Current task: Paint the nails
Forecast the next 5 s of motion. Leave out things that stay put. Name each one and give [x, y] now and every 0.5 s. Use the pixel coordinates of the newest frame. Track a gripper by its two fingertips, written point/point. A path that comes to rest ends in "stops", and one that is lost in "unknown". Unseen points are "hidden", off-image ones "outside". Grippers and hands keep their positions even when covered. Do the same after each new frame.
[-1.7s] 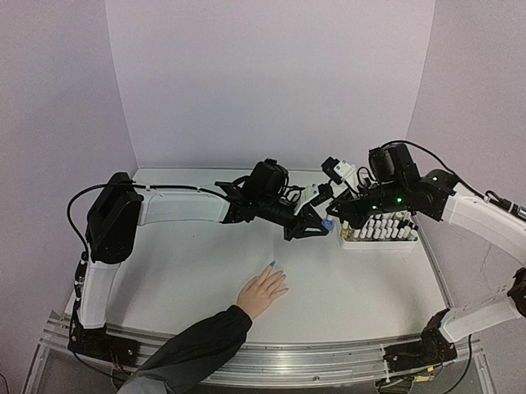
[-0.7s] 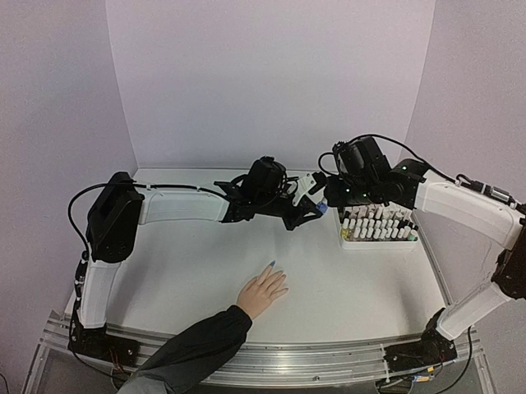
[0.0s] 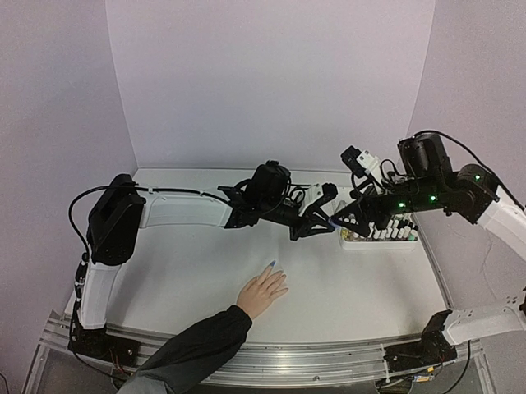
blue nail polish bottle with white cap: [336, 217] [335, 228] [334, 238] [336, 235] [334, 219] [328, 206] [322, 197] [330, 205] [336, 215] [336, 225] [336, 227]
robot's left gripper: [330, 223]/[331, 229] [331, 237]/[330, 243] [331, 242]/[329, 248] [332, 241]/[330, 246] [332, 226]/[333, 231] [319, 208]/[322, 213] [316, 203]/[318, 208] [329, 212]/[331, 218] [331, 221]/[332, 226] [331, 232]/[331, 238] [331, 234]/[331, 240]
robot's right gripper: [334, 219]/[352, 196] [347, 238]/[351, 216] [339, 228]/[341, 216] [339, 223]/[339, 220] [337, 207]/[338, 204] [326, 190]/[328, 188] [322, 184]/[343, 182] [318, 208]/[345, 189] [344, 223]/[355, 198] [343, 215]/[346, 196] [342, 221]/[342, 207]

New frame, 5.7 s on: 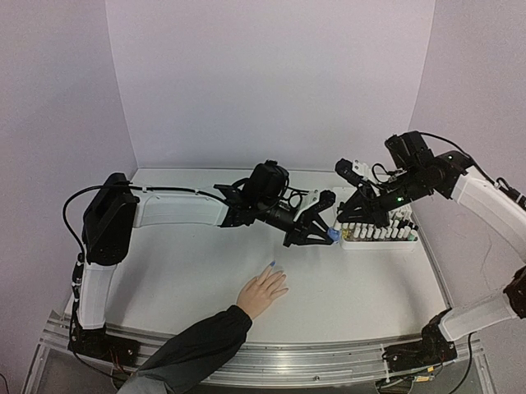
blue nail polish bottle with white cap: [335, 231] [330, 220] [325, 212] [326, 211] [330, 216] [331, 228] [330, 232] [331, 232] [333, 231] [332, 224] [325, 210]
robot's left gripper: [331, 235]/[330, 240] [327, 226]/[328, 232] [322, 217]/[324, 222] [321, 210]/[323, 215] [326, 212]/[328, 217] [328, 235]/[327, 240] [327, 239]/[326, 245] [330, 235]/[329, 241] [330, 235]/[329, 241] [329, 229]/[329, 235] [322, 214]/[324, 219]
robot's right gripper: [339, 218]/[339, 216] [326, 210]/[328, 208] [326, 198]/[329, 197] [317, 198]/[332, 195] [318, 214]/[346, 196] [351, 230]/[358, 203] [336, 231]/[336, 210] [331, 226]/[331, 212] [329, 223]/[330, 218] [330, 216]/[331, 213] [322, 200]/[325, 198]

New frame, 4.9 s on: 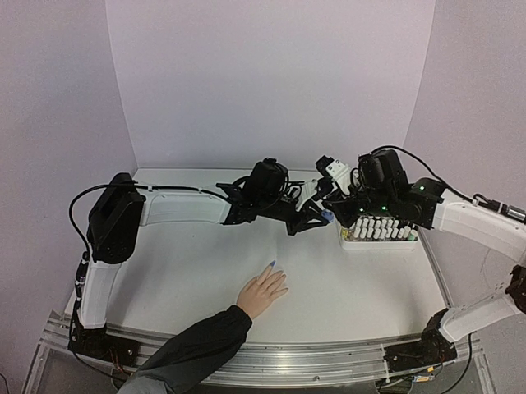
blue nail polish bottle with white cap: [328, 213] [325, 212] [328, 218] [327, 229] [325, 237] [326, 237] [326, 234] [325, 224] [318, 207] [317, 203] [332, 216]
robot's left gripper: [325, 217]/[326, 222] [319, 210]/[321, 216] [323, 217]/[325, 222] [324, 237]/[323, 243] [323, 242]/[321, 248] [323, 241]/[322, 247] [324, 240]/[322, 246] [323, 229]/[324, 234] [314, 209]/[317, 214] [312, 202]/[315, 207] [324, 216]/[326, 222]
robot's right gripper: [324, 203]/[327, 201] [318, 198]/[325, 194] [321, 224]/[344, 199] [338, 232]/[344, 209] [328, 233]/[329, 221] [327, 227]/[328, 221] [324, 226]/[325, 221] [325, 215]/[327, 212] [318, 194]/[322, 192] [309, 195]/[332, 190] [328, 217]/[352, 193]

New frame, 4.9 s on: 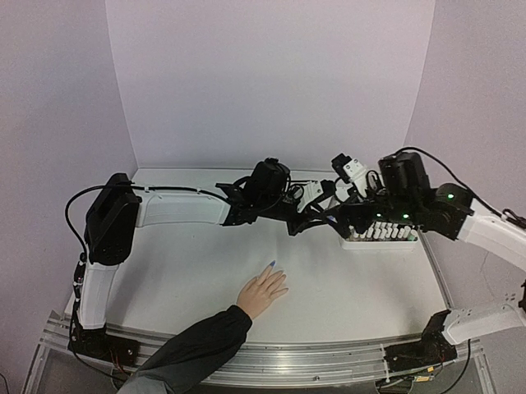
blue nail polish bottle with white cap: [332, 213] [330, 229] [328, 238] [328, 235] [324, 222] [320, 207] [318, 203] [324, 207] [335, 212] [341, 215] [341, 222]
robot's left gripper: [324, 215]/[325, 221] [326, 235]/[325, 241] [325, 241]/[323, 248] [325, 240]/[324, 246] [326, 223]/[327, 229] [316, 209]/[319, 214] [315, 208]/[318, 213] [317, 206]/[323, 217] [309, 217]/[317, 241] [306, 215]/[312, 240] [291, 216]/[297, 240]
robot's right gripper: [323, 215]/[349, 193] [336, 237]/[341, 212] [330, 229]/[331, 216] [326, 224]/[327, 219] [327, 205]/[329, 202] [322, 192]/[326, 190] [320, 191]/[325, 190] [322, 198]/[326, 196] [341, 196]/[345, 195] [345, 202]/[346, 199] [348, 208]/[348, 205]

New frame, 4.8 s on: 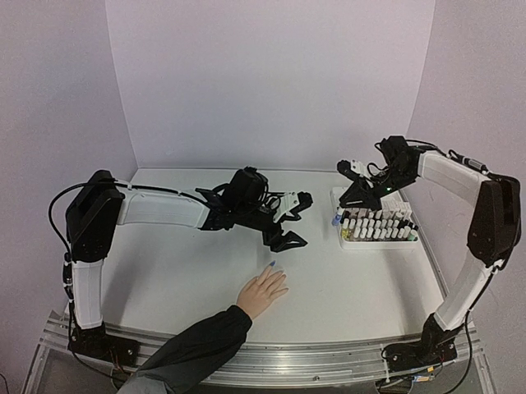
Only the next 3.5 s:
blue nail polish bottle with white cap: [338, 218] [345, 226] [349, 228] [349, 232] stops
robot's left gripper: [298, 219]/[304, 244] [284, 212]/[291, 234] [283, 212]/[290, 234] [283, 215]/[290, 236] [283, 215]/[290, 236] [284, 213]/[291, 234] [281, 206]/[290, 226] [207, 160]/[227, 172]
robot's right gripper: [342, 204]/[342, 202] [351, 214]/[350, 211] [349, 218]/[348, 215] [351, 221]/[350, 218] [348, 228]/[347, 225] [350, 236]/[346, 221] [350, 215]/[351, 191] [405, 195]/[432, 201]

